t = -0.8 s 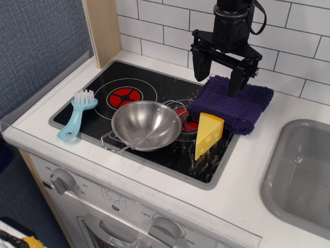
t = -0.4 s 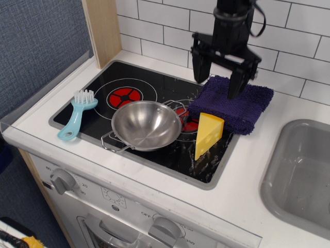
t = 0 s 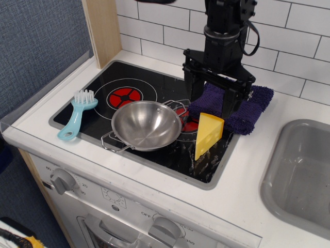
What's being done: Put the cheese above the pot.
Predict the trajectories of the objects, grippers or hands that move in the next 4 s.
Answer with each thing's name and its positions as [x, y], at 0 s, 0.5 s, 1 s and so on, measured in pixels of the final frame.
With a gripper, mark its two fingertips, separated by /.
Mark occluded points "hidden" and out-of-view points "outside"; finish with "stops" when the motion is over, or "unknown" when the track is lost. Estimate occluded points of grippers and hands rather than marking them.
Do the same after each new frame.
yellow cheese wedge: [208, 134] [208, 134] [207, 135] [209, 128] [214, 81] [183, 74] [175, 81] [177, 84] [178, 84]
black robot gripper: [193, 101]/[226, 118] [190, 121]/[223, 139] [191, 134]/[221, 151] [200, 130]/[222, 142] [205, 81]/[229, 93] [174, 75]/[195, 84] [166, 84]/[187, 92] [166, 76]/[191, 86] [167, 63]/[197, 75]

